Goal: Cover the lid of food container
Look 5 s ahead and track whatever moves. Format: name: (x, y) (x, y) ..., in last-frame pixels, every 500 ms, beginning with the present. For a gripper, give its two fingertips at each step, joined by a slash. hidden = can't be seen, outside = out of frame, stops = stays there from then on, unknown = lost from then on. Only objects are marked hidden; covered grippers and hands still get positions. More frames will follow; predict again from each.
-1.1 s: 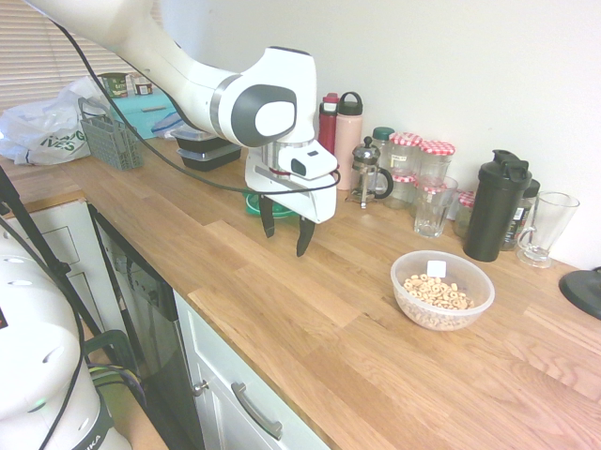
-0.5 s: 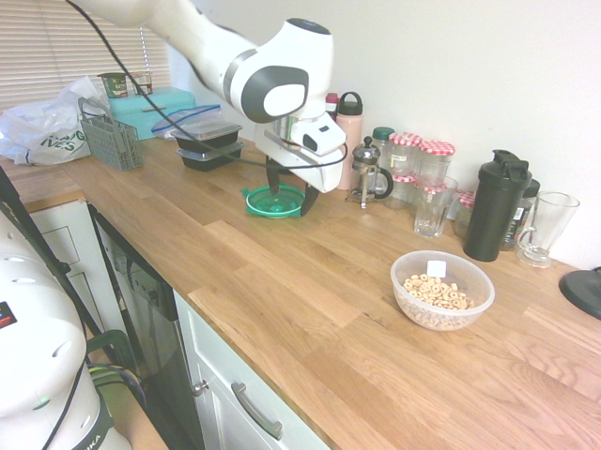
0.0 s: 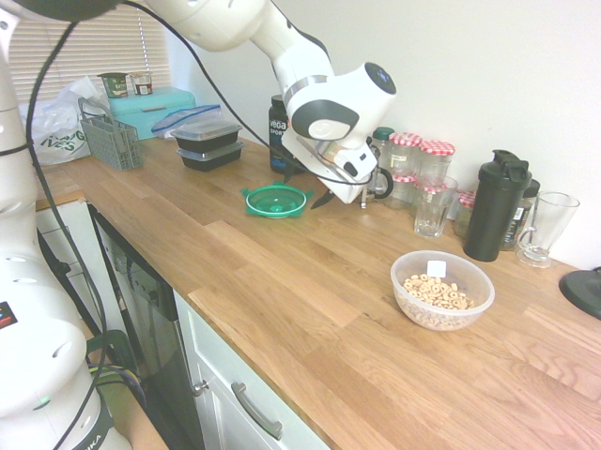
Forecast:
green plastic lid with white handle: (276, 202) (276, 202) (276, 202) (275, 202) (273, 202) (282, 200) (302, 197) (325, 179) (363, 148) (419, 158) (457, 187)
gripper: (313, 205)/(289, 181) (309, 217)/(286, 194) (295, 218)/(273, 195) (292, 217)/(273, 194) (289, 218)/(276, 201) (285, 216)/(280, 210) (303, 212)/(303, 212) (339, 169)/(338, 169) (373, 115)/(373, 116) (407, 114)/(406, 114) (461, 136)/(461, 136)

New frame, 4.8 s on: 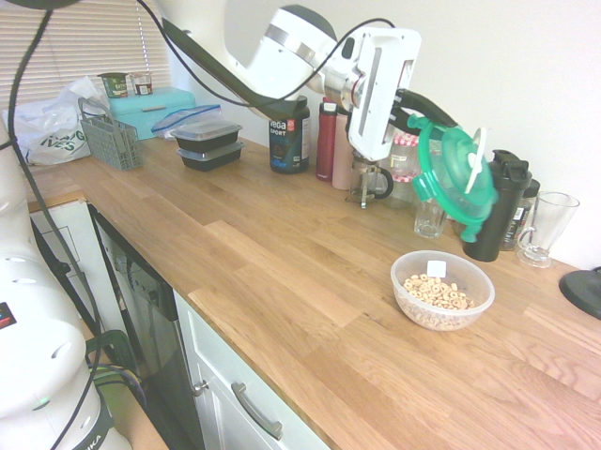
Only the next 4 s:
green plastic lid with white handle: (455, 175) (460, 203) (464, 232) (468, 258) (464, 256) (448, 254) (432, 260) (432, 270) (432, 270)
clear plastic container of cereal: (441, 290) (441, 290) (441, 290) (441, 290) (440, 289) (433, 285) stops
gripper: (444, 128)/(443, 129) (468, 166)/(468, 167) (459, 198)/(458, 199) (458, 216)/(457, 216) (453, 214)/(453, 214) (436, 216)/(435, 216) (394, 213)/(389, 223) (355, 213)/(340, 225) (302, 179)/(282, 178)

